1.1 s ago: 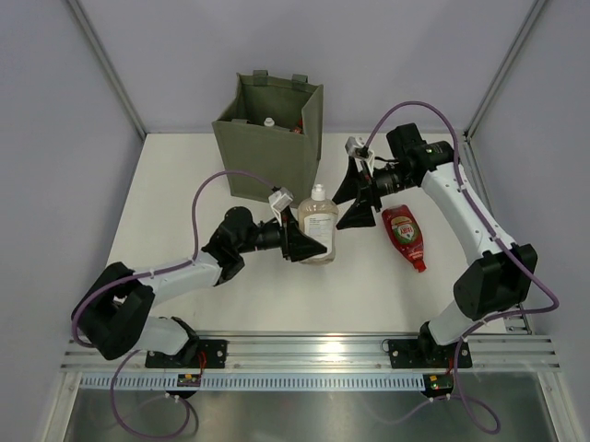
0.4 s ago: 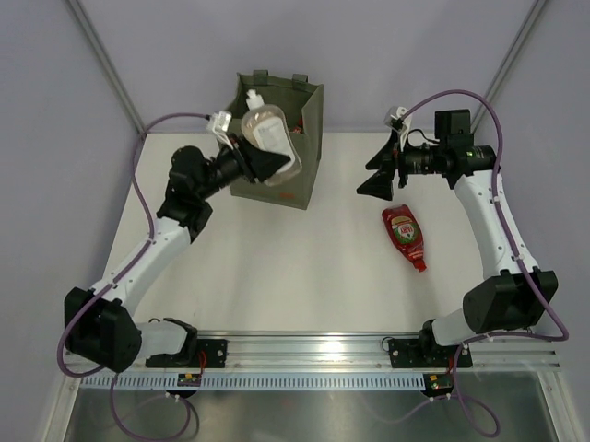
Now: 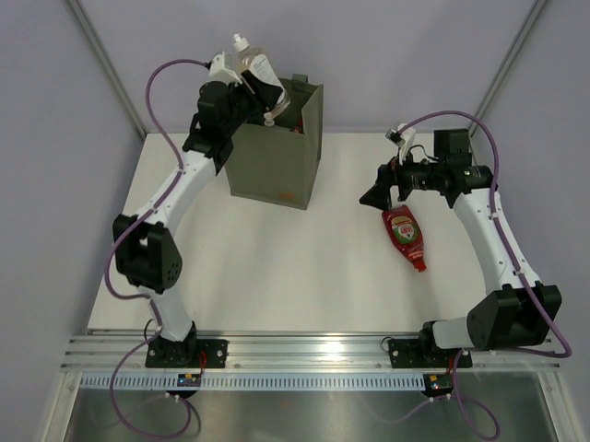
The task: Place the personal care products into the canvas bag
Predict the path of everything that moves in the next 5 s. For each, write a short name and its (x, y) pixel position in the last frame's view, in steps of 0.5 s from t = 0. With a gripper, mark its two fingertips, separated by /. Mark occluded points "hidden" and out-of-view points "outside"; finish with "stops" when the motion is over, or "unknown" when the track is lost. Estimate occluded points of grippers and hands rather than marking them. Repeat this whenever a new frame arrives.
clear bottle with white cap: (264, 80) (274, 108) hidden hidden hidden hidden hidden hidden hidden hidden hidden
red dish soap bottle: (405, 236) (405, 236) (405, 236) (405, 236) (405, 233) (408, 230) (408, 221) (394, 219) (377, 216) (335, 146) (301, 102)
robot's left gripper: (268, 92)/(279, 87) (261, 112)/(282, 107) (241, 88)/(272, 86) (211, 161)/(244, 168) (208, 204)/(237, 207) (211, 206)/(239, 207) (213, 208)/(240, 209) (215, 208)/(241, 209) (218, 212)/(242, 213) (217, 213)/(241, 214) (212, 216)/(235, 216)
robot's right gripper: (360, 200)/(375, 182) (365, 216)/(384, 201) (379, 221)/(403, 213) (393, 232)/(418, 226) (389, 234)/(414, 223) (393, 235)/(417, 219) (402, 217)/(407, 213) (401, 213)/(408, 213) (376, 212)/(379, 215) (355, 138)/(357, 138) (290, 78)/(296, 76)

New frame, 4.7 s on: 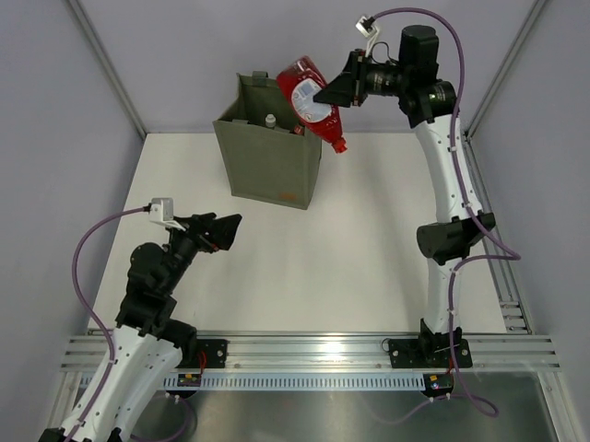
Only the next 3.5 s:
red dish soap bottle: (311, 102) (292, 101) (278, 115) hidden hidden hidden hidden hidden
robot's left gripper: (215, 213)/(239, 214) (211, 218)/(234, 216) (217, 221)/(239, 218) (210, 227)/(238, 225) (204, 229)/(233, 227) stops
robot's right gripper: (316, 98)/(319, 95) (289, 85)/(296, 83) (266, 80)/(287, 67) (364, 102)/(390, 95) (409, 176)/(444, 178) (414, 176)/(449, 180) stops

